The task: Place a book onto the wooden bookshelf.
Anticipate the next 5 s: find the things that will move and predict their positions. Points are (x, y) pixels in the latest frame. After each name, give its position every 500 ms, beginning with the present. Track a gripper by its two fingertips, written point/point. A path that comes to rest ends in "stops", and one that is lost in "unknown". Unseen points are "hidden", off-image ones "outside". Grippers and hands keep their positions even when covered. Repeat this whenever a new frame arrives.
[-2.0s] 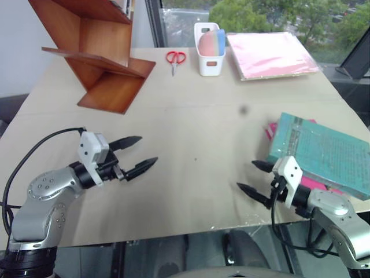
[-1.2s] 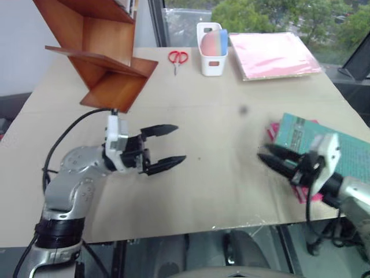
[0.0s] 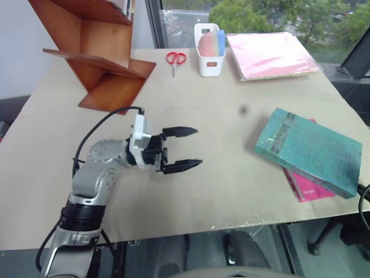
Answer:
teal book: (310, 151) (305, 149) (303, 148) (284, 141) (272, 134) (249, 129) (212, 126) (218, 127) (223, 127) stops
pink book: (310, 160) (310, 160) (309, 160) (288, 154) (282, 151) (258, 147) (220, 146) (225, 147) (231, 148) stops
wooden bookshelf: (98, 51) (98, 51) (96, 52) (86, 57) (82, 59) (62, 64) (62, 64) (72, 59) (81, 54) stops
left gripper: (198, 131)/(203, 161) (198, 129)/(203, 159) (196, 130)/(202, 160) (194, 130)/(201, 160) (194, 130)/(201, 161) (190, 130)/(198, 160) (188, 133)/(197, 162) (177, 136)/(185, 164) (165, 140)/(174, 166) (159, 144)/(171, 167) (157, 140)/(171, 162)
right gripper: (343, 180)/(341, 183) (352, 178)/(350, 182) (341, 170)/(339, 173) (317, 159)/(315, 162) (304, 148)/(302, 152) (278, 142)/(276, 145) (246, 139)/(245, 142) (264, 135)/(254, 147) (283, 130)/(262, 151) (271, 117)/(269, 120) (254, 119)/(253, 122)

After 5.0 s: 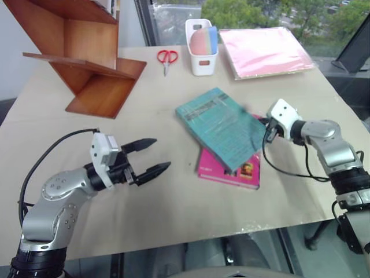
teal book: (224, 127) (223, 128) (225, 128) (226, 128) (227, 129) (225, 126) (189, 92) (182, 49) (130, 36) (105, 47) (93, 46)
pink book: (231, 149) (232, 149) (234, 148) (236, 148) (236, 148) stops
wooden bookshelf: (83, 53) (85, 53) (92, 52) (95, 52) (96, 52) (97, 52) (97, 52) (96, 51) (92, 48) stops
left gripper: (157, 140)/(171, 162) (163, 139)/(174, 159) (180, 135)/(181, 143) (197, 129)/(193, 136) (213, 129)/(208, 141) (212, 129)/(209, 136) (177, 99)/(175, 106) (151, 51)/(155, 62) (108, 25)/(108, 36) (89, 34)/(90, 49) (60, 20)/(71, 52)
right gripper: (254, 119)/(253, 122) (257, 128)/(251, 137) (265, 138)/(251, 163) (268, 144)/(250, 173) (268, 145)/(249, 173) (269, 145)/(250, 172) (258, 136)/(242, 165) (248, 129)/(233, 158) (242, 123)/(227, 151) (238, 105)/(221, 135) (235, 90)/(215, 121)

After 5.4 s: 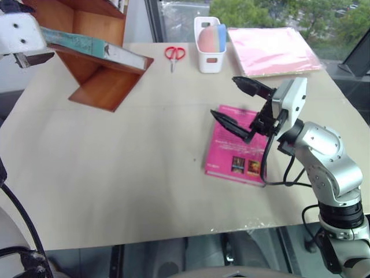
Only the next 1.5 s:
left gripper: (36, 9)/(55, 54) (98, 38)/(106, 49) (119, 43)/(123, 45) (135, 61)/(138, 63)
right gripper: (232, 78)/(210, 110) (235, 78)/(214, 109) (238, 77)/(218, 108) (244, 87)/(224, 117)

